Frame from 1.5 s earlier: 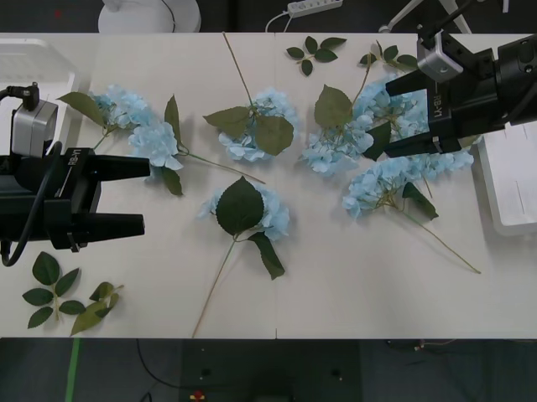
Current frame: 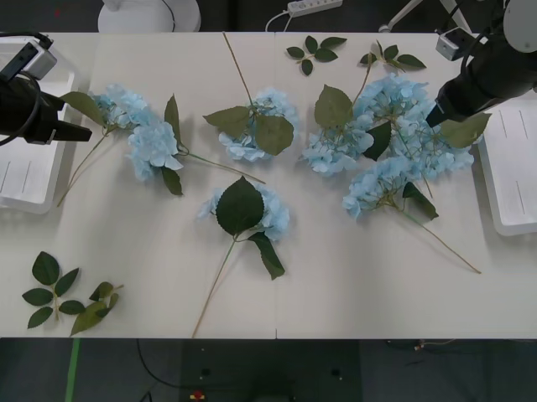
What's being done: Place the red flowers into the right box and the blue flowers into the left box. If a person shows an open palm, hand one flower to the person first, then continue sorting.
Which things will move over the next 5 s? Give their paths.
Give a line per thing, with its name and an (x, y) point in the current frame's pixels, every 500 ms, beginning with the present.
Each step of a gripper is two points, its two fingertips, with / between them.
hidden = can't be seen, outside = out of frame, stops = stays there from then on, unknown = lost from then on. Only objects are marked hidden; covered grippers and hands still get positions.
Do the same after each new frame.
blue hydrangea flower: (109, 119) (109, 119) (109, 119) (109, 119) (109, 120) (112, 124) (120, 129) (130, 111) (32, 49) (2, 77) (3, 113)
blue hydrangea flower: (443, 144) (443, 144) (443, 144) (443, 144) (442, 145) (439, 133) (474, 67) (407, 32) (403, 38) (285, 38) (138, 15)
blue hydrangea flower: (391, 116) (391, 116) (391, 116) (391, 116) (391, 116) (392, 112) (392, 100) (399, 116) stops
robot's left gripper: (87, 133)/(64, 106) (99, 136)/(71, 110) (112, 149)/(84, 122) (127, 163)/(98, 138) (127, 175)/(98, 153) (133, 171)/(111, 157) (121, 164)/(121, 164) (123, 145)/(122, 145) (29, 91)/(28, 91) outside outside
robot's right gripper: (433, 119)/(475, 98) (433, 141)/(478, 121) (429, 159)/(472, 139) (431, 167)/(475, 149) (446, 164)/(459, 159) (444, 158)/(445, 158) (496, 95)/(497, 95) (429, 52)/(429, 51) outside outside (159, 12)/(160, 11)

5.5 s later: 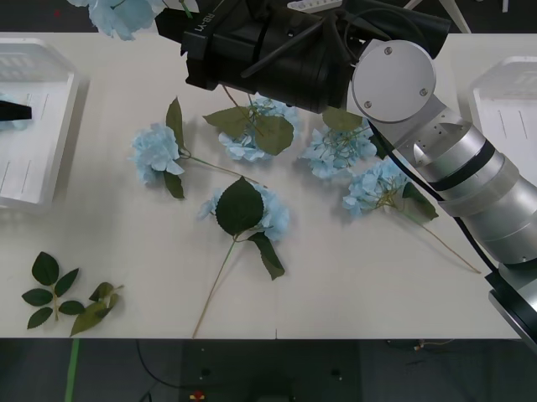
blue hydrangea flower: (137, 16) (136, 16) (136, 17) (135, 17) (135, 18) (135, 18) (140, 15) (100, 14) (30, 15) (6, 25) (2, 84)
robot's left gripper: (25, 112)/outside (104, 167)/(81, 160) (198, 140)/(183, 146) (247, 107)/(229, 119) (264, 83)/(242, 98) (262, 78)/(249, 88) (256, 82)/(256, 83) (241, 80)/(241, 80) (101, 96)/(101, 96) outside outside
robot's right gripper: (157, 15)/(159, 14) (157, 15)/(159, 14) (157, 15)/(158, 14) (157, 17)/(158, 15) (157, 17)/(158, 16) (157, 17)/(158, 16) (158, 18)/(159, 17) (141, 35)/(175, 1) (165, 70)/(198, 29) (296, 107)/(316, 76) (391, 153)/(416, 122)

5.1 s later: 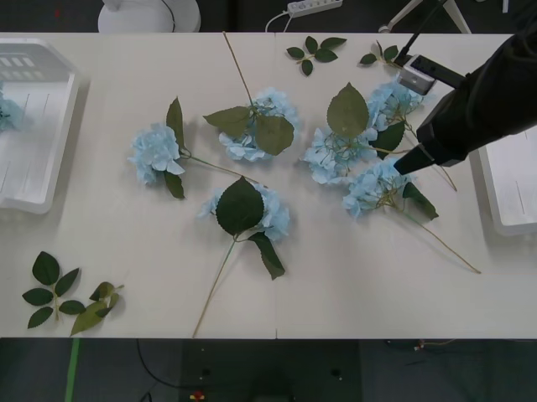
blue hydrangea flower: (2, 96) (20, 140) stops
blue hydrangea flower: (393, 195) (393, 195) (393, 195) (393, 195) (393, 195) (393, 195) (393, 195) (393, 196) (393, 195) (405, 182) (454, 139)
blue hydrangea flower: (347, 139) (349, 143) (347, 148) (354, 157) (357, 162) (357, 162) (357, 162) (357, 162) (358, 161) (357, 158) (350, 151)
robot's left gripper: outside outside outside (48, 118)/(18, 135) (168, 132)/(144, 160) (222, 101)/(199, 142) (221, 120)/(197, 157) (210, 143)/(185, 177) (210, 152)/(180, 181) (217, 171)/(182, 194) (212, 173)/(190, 186)
robot's right gripper: (399, 164)/(424, 131) (436, 194)/(465, 160) (473, 161)/(501, 131) (511, 204)/(535, 161) (439, 216)/(464, 176) (402, 225)/(426, 189) (390, 225)/(415, 192) (392, 223)/(417, 191) (402, 206)/(409, 197) (406, 206)/(407, 205) (472, 164)/(474, 163)

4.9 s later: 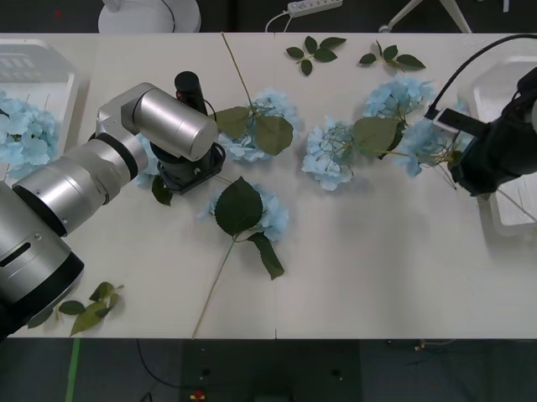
blue hydrangea flower: (164, 158) (159, 155) (163, 137) hidden hidden hidden (2, 130) hidden hidden (2, 130) (2, 130)
blue hydrangea flower: (446, 151) (471, 92) (430, 43) (344, 39) (257, 34) (199, 37) (190, 44) (191, 44) (191, 44) (191, 44) (196, 42)
blue hydrangea flower: (351, 151) (351, 153) (364, 166) stops
blue hydrangea flower: (244, 228) (240, 233) (228, 249) stops
robot's left gripper: (215, 171)/(187, 188) (198, 178)/(198, 178) (181, 157)/(180, 157) (73, 74)/(72, 74) outside outside outside (49, 148)/(1, 139) (136, 191)/(103, 181) (214, 168)/(180, 161) (247, 138)/(209, 132)
robot's right gripper: (460, 172)/(461, 171) (489, 120)/(490, 118) (400, 41)/(401, 39) (280, 25)/(281, 24) (216, 21)/(217, 19) (172, 29)/(174, 28) (170, 40)/(171, 39) (171, 41)/(172, 39) (171, 41)/(173, 40) (171, 41)/(173, 40) (176, 42)/(177, 41)

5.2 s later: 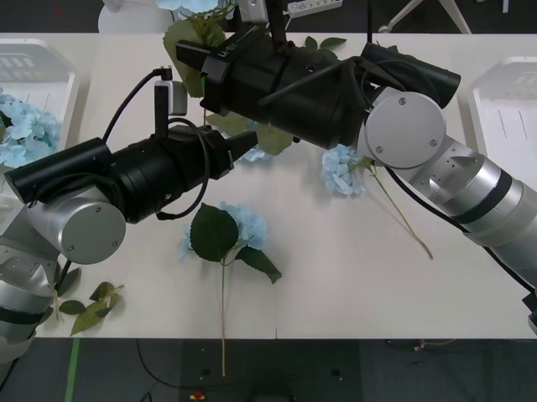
blue hydrangea flower: (197, 42) (188, 34) (178, 27) (128, 30) hidden hidden (10, 90) (31, 92) (47, 94) stops
robot's left gripper: (253, 135)/(214, 129) (244, 131)/(228, 128) (235, 128)/(235, 128) (199, 128)/(198, 128) (76, 120)/(75, 121) (4, 124)/(4, 125) (30, 125)/(25, 131) (30, 90)/(21, 125) (19, 85)/(25, 124) (99, 200)/(79, 209) (187, 266)/(145, 268)
robot's right gripper: (177, 42)/(179, 41) (178, 42)/(179, 40) (177, 41)/(183, 37) (161, 48)/(198, 25) (216, 55)/(245, 32) (351, 85)/(375, 66) (421, 113)/(449, 90) (430, 134)/(459, 112) (412, 142)/(441, 121) (403, 151)/(432, 132) (400, 149)/(428, 128)

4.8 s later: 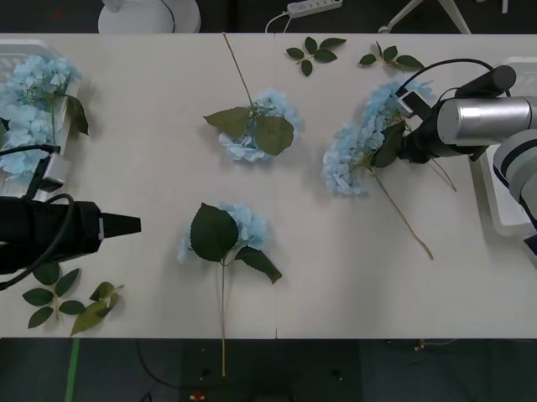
blue hydrangea flower: (399, 116) (399, 116) (394, 121) (388, 125) (418, 92) (416, 43) (372, 20) (308, 16) (244, 10) (227, 11) (223, 13)
blue hydrangea flower: (228, 249) (228, 249) (228, 249) (228, 249) (228, 249) (228, 246) (167, 191) (60, 108) (2, 81) (2, 104) (2, 99)
robot's left gripper: (137, 226)/(102, 238) (229, 304)/(182, 299) (238, 285)/(192, 281) (243, 297)/(199, 288) (244, 288)/(207, 279) (223, 274)/(220, 274) (180, 242)/(179, 241) (42, 142)/(41, 142) outside outside outside
robot's right gripper: (401, 152)/(430, 132) (400, 150)/(428, 129) (400, 147)/(406, 142) (401, 146)/(401, 145) (433, 138)/(433, 138) (439, 57)/(439, 57) (367, 4)/(367, 4) outside (246, 18)/(247, 17) (231, 14)/(232, 14) (229, 21)/(230, 21)

